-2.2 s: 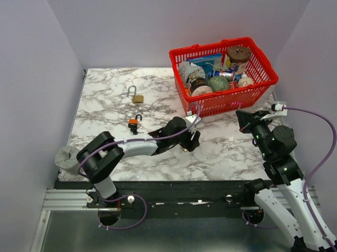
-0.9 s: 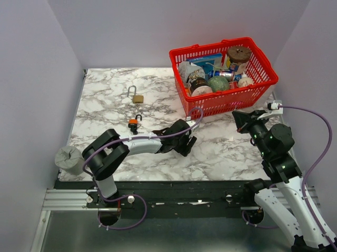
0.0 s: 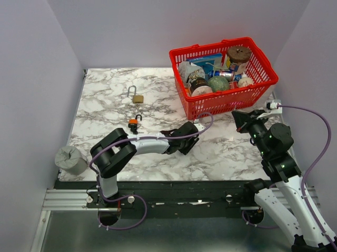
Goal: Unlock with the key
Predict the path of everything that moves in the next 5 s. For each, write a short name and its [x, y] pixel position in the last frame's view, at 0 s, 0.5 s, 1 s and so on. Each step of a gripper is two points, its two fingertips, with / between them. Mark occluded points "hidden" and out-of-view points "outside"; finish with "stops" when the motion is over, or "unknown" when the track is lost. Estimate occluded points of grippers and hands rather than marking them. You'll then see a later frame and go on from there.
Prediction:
small silver key: hidden hidden [189, 125] [170, 128] [161, 128] [159, 127] [157, 125] [157, 125] [157, 124] [156, 122] [157, 120]
robot's left gripper: [184, 145]/[189, 149] [179, 143]/[184, 146] [159, 111]/[165, 111] [153, 119]/[158, 117] [154, 117]/[158, 116] [155, 118]/[159, 116] [155, 118]/[159, 116] [155, 118]/[159, 116] [155, 117]/[159, 116] [154, 115]/[158, 113] [154, 113]/[158, 111]
robot's right gripper: [234, 111]/[234, 111] [230, 112]/[230, 112] [199, 123]/[199, 123] [169, 132]/[169, 132] [161, 132]/[161, 132] [158, 130]/[158, 130] [158, 128]/[158, 128] [159, 127]/[159, 127] [158, 127]/[158, 127] [156, 123]/[156, 123] [157, 121]/[157, 121]

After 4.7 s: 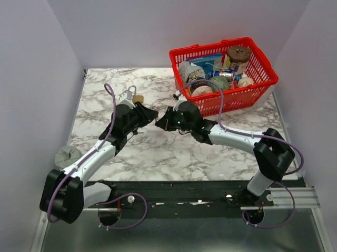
small brass padlock: [155, 112] [156, 112] [157, 112] [158, 112] [161, 108] [164, 105] [166, 110] [173, 125] [176, 134] [175, 135] [174, 132]
small silver key: [156, 121] [157, 120] [158, 120] [159, 119] [163, 114] [166, 112] [167, 117] [172, 133] [174, 141] [174, 141] [175, 134]
robot's left gripper: [154, 114]/[158, 112] [154, 113]/[158, 112] [155, 114]/[159, 113] [156, 115]/[161, 113] [159, 110]/[163, 109] [165, 105]/[168, 105] [164, 108]/[168, 109] [172, 123]/[175, 124] [177, 133]/[178, 136] [177, 133]/[177, 136] [174, 128]/[176, 132]
robot's right gripper: [157, 123]/[157, 123] [157, 121]/[157, 121] [158, 121]/[158, 121] [159, 119]/[159, 119] [163, 116]/[163, 116] [168, 110]/[168, 110] [171, 112]/[175, 109] [178, 117]/[182, 106] [175, 133]/[175, 121] [176, 137]/[174, 129] [175, 132]/[175, 129]

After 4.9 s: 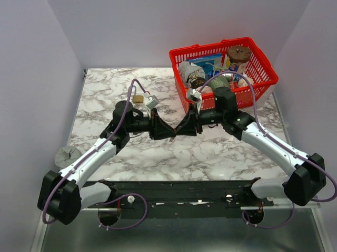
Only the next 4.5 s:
small brass padlock: [174, 132] [172, 130] [170, 132] [165, 138] [148, 146] [138, 153] [135, 150] [135, 147] stops
small silver key: [175, 135] [174, 131] [171, 131] hidden [142, 155] [136, 159] [133, 157] [133, 154] stops
robot's left gripper: [174, 130]/[176, 133] [170, 128]/[174, 132] [166, 129]/[171, 133] [161, 137]/[166, 140] [142, 147]/[148, 147] [134, 153]/[140, 152] [132, 150]/[137, 150] [132, 146]/[138, 146] [125, 140]/[142, 139] [119, 117]/[136, 115]
robot's right gripper: [175, 134]/[175, 130] [173, 130]/[174, 130] [172, 129]/[172, 129] [175, 126]/[181, 122] [181, 128]/[188, 123] [184, 128]/[191, 123] [185, 127]/[193, 122] [186, 126]/[193, 122] [187, 126]/[194, 122] [199, 119]/[208, 117]

